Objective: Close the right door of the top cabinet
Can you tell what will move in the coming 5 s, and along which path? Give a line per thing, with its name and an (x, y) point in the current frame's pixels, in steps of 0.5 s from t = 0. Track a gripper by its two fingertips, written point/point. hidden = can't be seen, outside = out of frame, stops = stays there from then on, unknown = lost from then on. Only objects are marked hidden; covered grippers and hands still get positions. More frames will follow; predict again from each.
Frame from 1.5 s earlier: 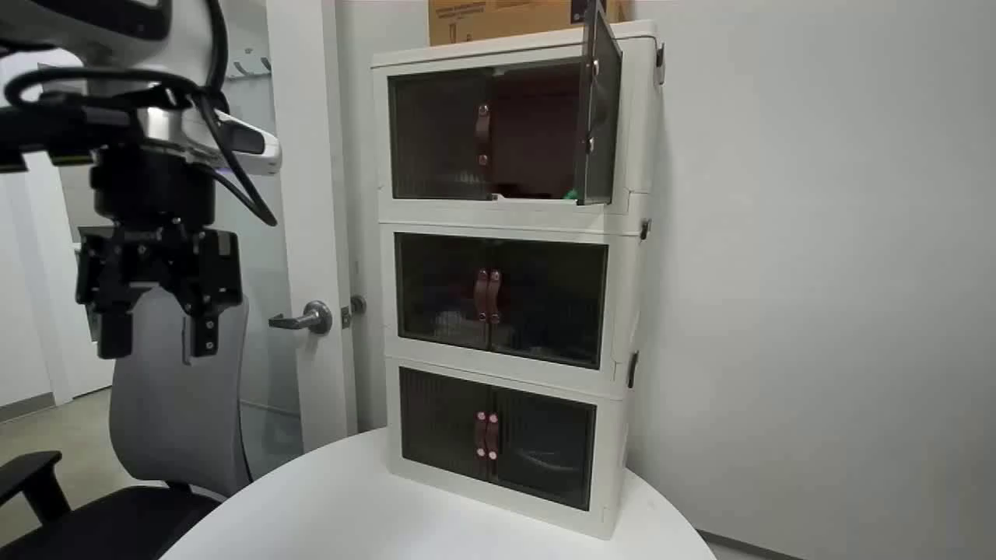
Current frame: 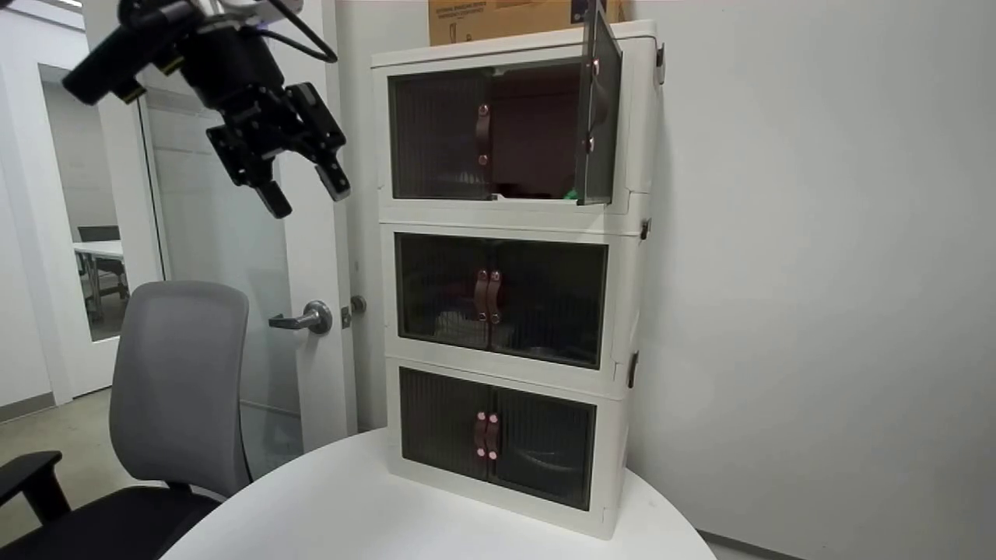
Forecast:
dark translucent cabinet door: (601, 109) (601, 109) (601, 109) (601, 109) (601, 109) (601, 109) (601, 109) (598, 110) (578, 115) (551, 123) (550, 125)
gripper: (344, 198)/(292, 215) (399, 152)/(337, 173) (439, 108)/(353, 138) (524, 80)/(419, 121) (630, 31)/(513, 85) (642, 20)/(540, 61) (597, 52)/(514, 79) (605, 59)/(524, 85) (544, 65)/(473, 88) (512, 74)/(453, 98) (541, 133)/(484, 151)

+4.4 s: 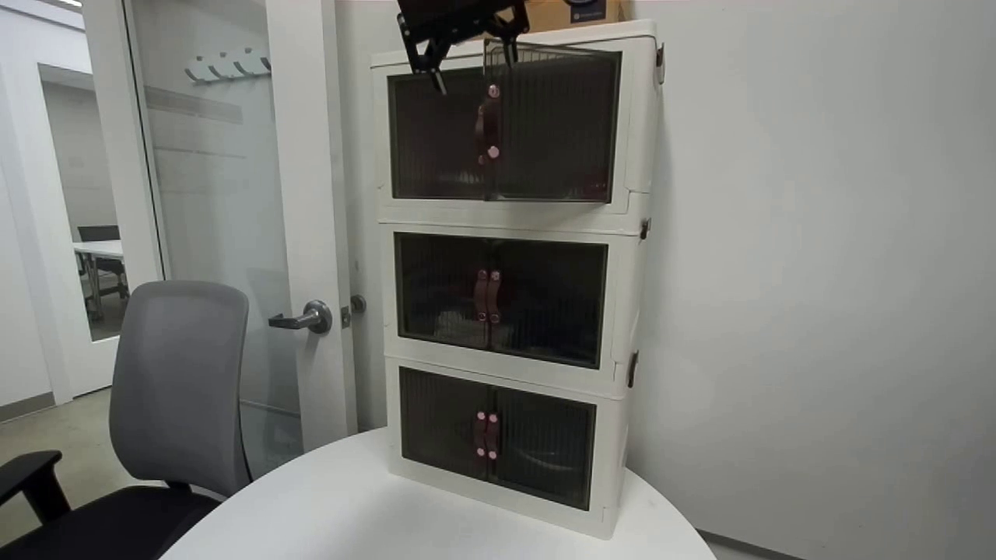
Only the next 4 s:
gripper: (510, 68)/(449, 92) (538, 123)/(481, 141) (531, 140)/(476, 154) (505, 124)/(452, 138) (508, 136)/(457, 149) (507, 145)/(458, 156) (495, 130)/(440, 137) (479, 145)/(419, 153) (313, 195)/(257, 196)

